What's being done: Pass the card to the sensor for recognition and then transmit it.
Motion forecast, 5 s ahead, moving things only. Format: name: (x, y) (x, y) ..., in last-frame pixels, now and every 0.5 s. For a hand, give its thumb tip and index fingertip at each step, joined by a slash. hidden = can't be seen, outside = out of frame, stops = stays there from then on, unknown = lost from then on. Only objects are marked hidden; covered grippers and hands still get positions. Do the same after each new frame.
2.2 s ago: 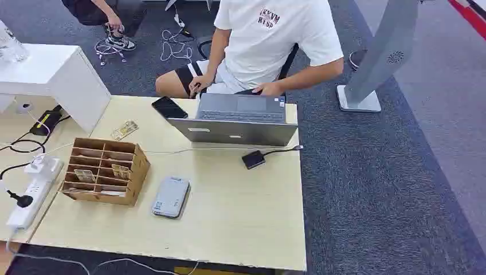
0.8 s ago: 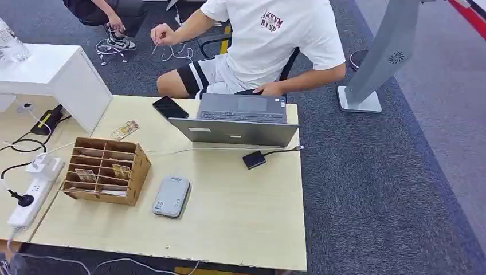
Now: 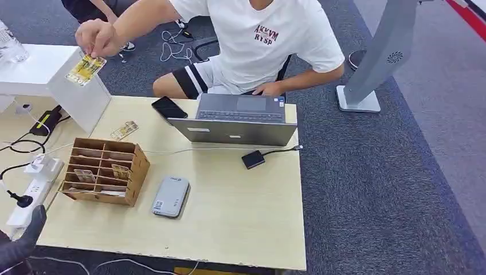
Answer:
yellow printed card: (86, 69) (85, 141) (91, 139) (97, 126) (93, 121) (101, 131) (123, 154) (151, 181) (154, 188) (154, 191) (156, 196)
robot hand: (40, 207)/(2, 232) (67, 175)/(2, 185) (82, 154)/(29, 121) (94, 138)/(68, 96) (89, 127)/(83, 112) (99, 133)/(97, 128) (123, 156)/(122, 150) (150, 184)/(150, 177) (153, 190)/(153, 183) (152, 192)/(153, 185) (155, 198)/(156, 191)
human hand on the left: (95, 55)/(87, 52) (94, 126)/(88, 123) (103, 126)/(96, 123) (110, 118)/(103, 115) (136, 100)/(128, 101) (178, 80)/(170, 83) (219, 63)/(214, 65) (229, 61)/(224, 63) (232, 60)/(227, 62) (229, 56)/(223, 57) (224, 56)/(218, 57)
human hand on the right: (253, 93)/(260, 97) (256, 93)/(264, 97) (257, 93)/(265, 97) (257, 93)/(265, 97) (257, 93)/(265, 97) (256, 92)/(263, 97) (256, 89)/(261, 95) (262, 86)/(264, 93) (266, 86)/(267, 93) stops

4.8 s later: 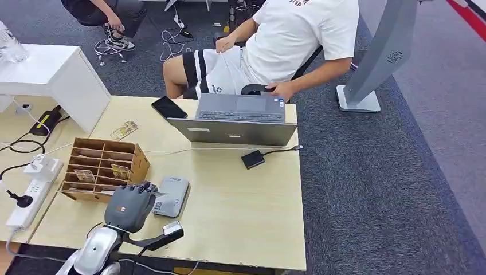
yellow printed card: (155, 194) (157, 201) (155, 200) (147, 179) (129, 127) (118, 100) (120, 108) (122, 114) stops
robot hand: (153, 195)/(154, 188) (157, 202)/(158, 194) (156, 201)/(156, 193) (146, 180)/(147, 172) (127, 131)/(127, 123) (121, 110)/(119, 96) (133, 131)/(128, 103) (142, 155)/(135, 115) (132, 187)/(130, 146) (121, 220)/(125, 176) (103, 213)/(103, 168)
human hand on the left: (224, 50)/(218, 52) (224, 64)/(218, 65) (212, 61)/(205, 62) (186, 65)/(177, 64) (157, 91)/(141, 82) (138, 107)/(119, 95) (133, 106)/(119, 101) (129, 105)/(118, 106) (126, 104)/(116, 105) (122, 103)/(114, 103) (170, 81)/(164, 82)
human hand on the right: (266, 87)/(267, 93) (267, 87)/(270, 94) (263, 88)/(267, 95) (258, 90)/(264, 96) (254, 92)/(261, 97) (252, 93)/(259, 97) (251, 93)/(258, 97) (248, 93)/(255, 96) (235, 92)/(241, 96) (222, 91)/(227, 96) (193, 74)/(194, 81)

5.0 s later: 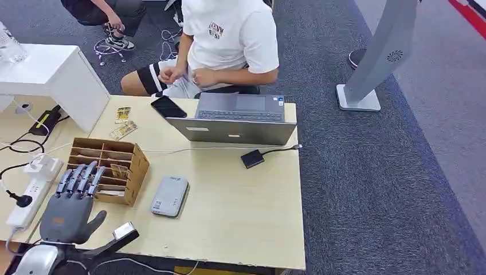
yellow patterned card: (85, 176) (85, 176) (85, 176) (85, 176) (85, 176) (97, 176) (109, 176) (101, 146) (73, 72) (77, 69) (86, 106)
robot hand: (103, 213)/(103, 168) (96, 211)/(96, 166) (96, 210)/(96, 166) (96, 203)/(96, 167) (93, 194)/(93, 185) (95, 188)/(96, 179) (96, 182)/(98, 173) (86, 154)/(87, 147) (60, 77)/(60, 69) (66, 91)/(64, 68) (77, 130)/(42, 93)
human hand on the left: (170, 81)/(164, 82) (188, 74)/(181, 77) (187, 81)/(181, 85) (186, 78)/(181, 81) (185, 78)/(179, 81) (175, 71)/(169, 73) (166, 63)/(159, 65) (134, 93)/(116, 81) (77, 75)/(70, 68) (78, 76)/(70, 69) (82, 104)/(74, 101)
human hand on the right: (193, 74)/(194, 81) (188, 68)/(178, 72) (188, 71)/(180, 74) (187, 69)/(178, 73) (186, 70)/(178, 73) (183, 67)/(177, 72) (180, 64)/(176, 71) (175, 62)/(170, 69) (177, 60)/(172, 67) (176, 60)/(172, 67) (169, 64)/(165, 71)

